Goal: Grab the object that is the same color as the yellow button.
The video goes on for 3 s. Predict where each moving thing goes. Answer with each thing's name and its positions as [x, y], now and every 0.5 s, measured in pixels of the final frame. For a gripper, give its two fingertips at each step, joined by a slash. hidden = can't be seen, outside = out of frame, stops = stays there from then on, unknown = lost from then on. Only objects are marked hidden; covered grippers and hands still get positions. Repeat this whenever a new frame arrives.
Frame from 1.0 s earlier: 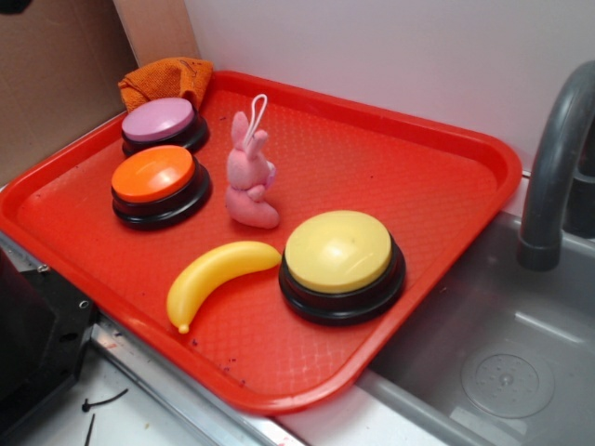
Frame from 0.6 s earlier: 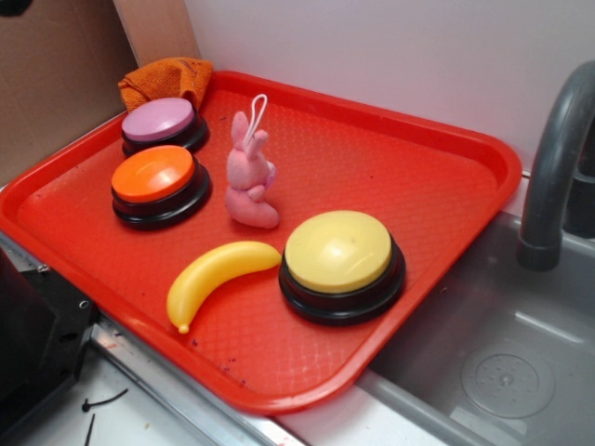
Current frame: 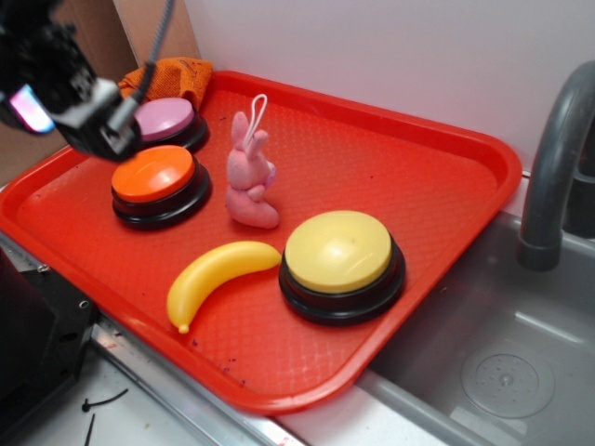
yellow toy banana: [212, 273] [212, 273] [221, 279] [228, 277] [215, 259] [197, 118] [192, 26]
robot's right gripper: [53, 120]/[116, 135] [143, 223]/[204, 243] [199, 283]/[255, 308] [230, 282]/[274, 298] [223, 258]/[262, 272] [195, 131]/[240, 137] [187, 10]/[234, 7]

